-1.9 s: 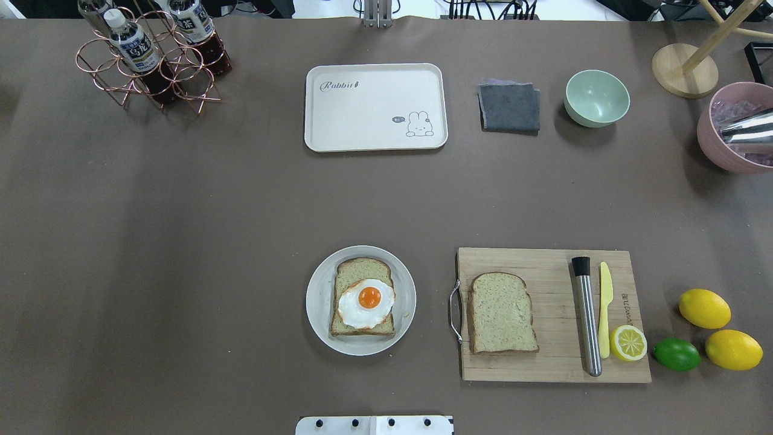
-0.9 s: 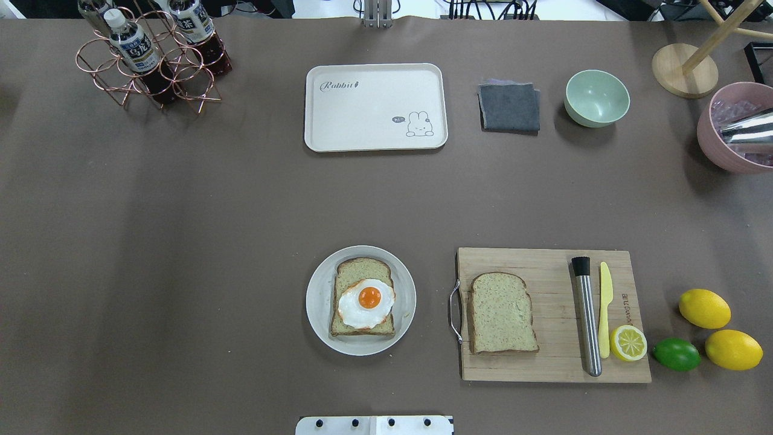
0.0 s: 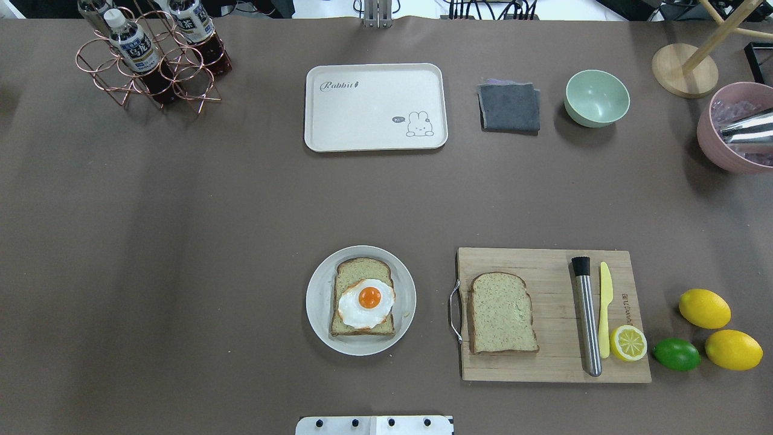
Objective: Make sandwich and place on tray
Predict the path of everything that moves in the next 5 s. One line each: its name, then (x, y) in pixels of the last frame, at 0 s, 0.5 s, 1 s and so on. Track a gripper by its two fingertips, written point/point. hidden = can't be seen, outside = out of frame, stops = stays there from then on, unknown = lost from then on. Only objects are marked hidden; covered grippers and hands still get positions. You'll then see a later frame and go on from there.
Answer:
robot's left gripper: outside outside outside outside (4, 103)/(43, 113) (109, 148)/(147, 151) (146, 162)/(185, 167) (154, 162)/(194, 167) stops
robot's right gripper: outside outside outside (768, 153)/outside (662, 152)/(707, 147) (577, 190)/(623, 193) (527, 251)/(573, 256) (517, 288)/(560, 292) (519, 300)/(556, 303) (515, 307)/(550, 309) (521, 309)/(537, 310)

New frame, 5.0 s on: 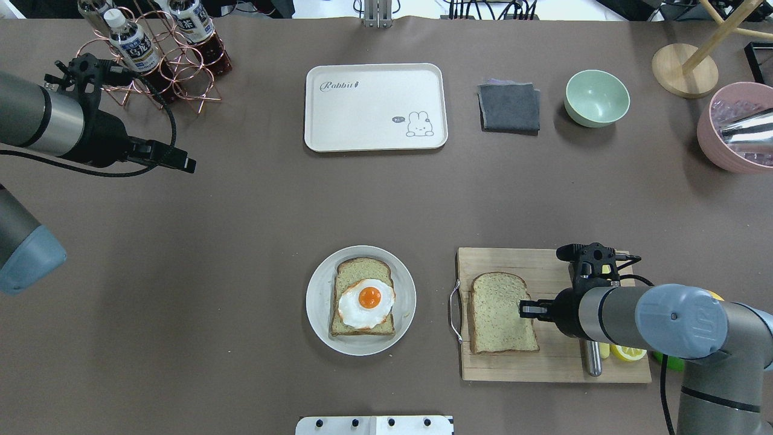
plain bread slice: (502, 313) (497, 306) (491, 299) (441, 284) (381, 286) (362, 293) stops
robot's right gripper: (521, 309)/(537, 310) (525, 308)/(527, 308) (517, 293)/(519, 293) (464, 275)/(466, 276) (402, 277)/(403, 278) (379, 289)/(380, 289) (377, 289)/(378, 290) (384, 290)/(385, 291) (388, 290)/(389, 290) (379, 286)/(405, 289) (397, 255)/(442, 262)

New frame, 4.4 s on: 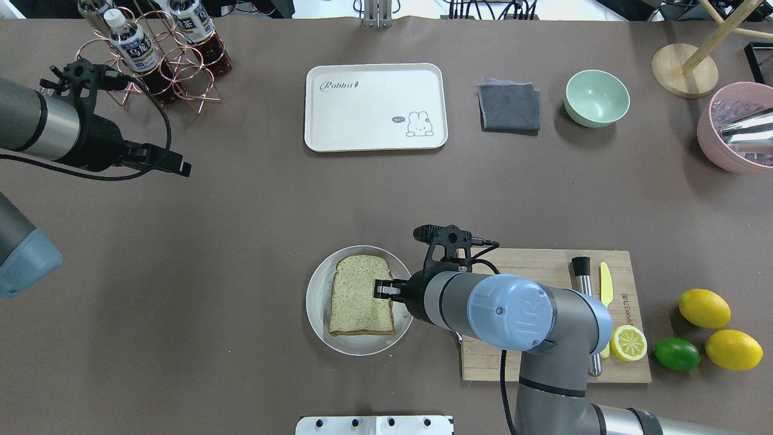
plain bread slice: (361, 295) (361, 295) (361, 295) (361, 295) (361, 295) (361, 295) (361, 295) (361, 295) (361, 295) (361, 284) (362, 260)
round white plate: (361, 300) (361, 300) (361, 300) (361, 300) (361, 300) (361, 300) (361, 300) (361, 300) (361, 300) (361, 289) (361, 265)
bread slice with brown crust: (362, 297) (362, 297) (362, 297) (362, 297) (362, 297) (362, 297) (362, 297) (362, 297) (362, 297) (362, 286) (362, 263)
robot's left gripper: (150, 166)/(189, 171) (150, 166)/(190, 170) (185, 185)/(225, 186) (262, 232)/(303, 231) (280, 256)/(322, 256) (286, 271)/(327, 272) (284, 277)/(323, 279) (299, 287)/(320, 289) (306, 293)/(325, 295) (316, 295)/(317, 296) (317, 280)/(318, 280)
robot's right gripper: (382, 287)/(401, 289) (387, 263)/(432, 270) (481, 221)/(526, 225) (623, 191)/(670, 186) outside outside outside stops

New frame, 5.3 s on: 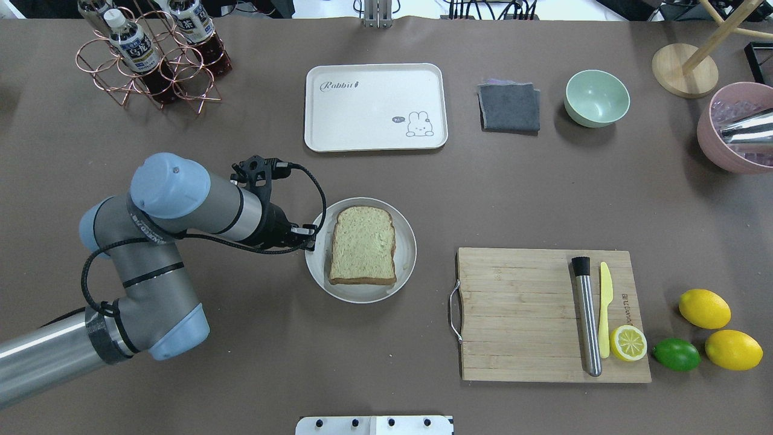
plain bread slice: (362, 245) (357, 168) (359, 104) (367, 91) (377, 91) (382, 98) stops
round white plate: (361, 250) (353, 173) (354, 111) (362, 97) (372, 97) (379, 104) stops
bread slice with brown crust: (362, 249) (356, 173) (358, 111) (365, 98) (374, 97) (382, 104) stops
robot's left gripper: (313, 246)/(314, 246) (300, 167)/(301, 167) (309, 107)/(310, 107) (322, 89)/(323, 89) (334, 96)/(335, 95) (323, 90)/(344, 88) (290, 74)/(329, 71) (206, 112)/(250, 107) (61, 129)/(109, 132) outside outside

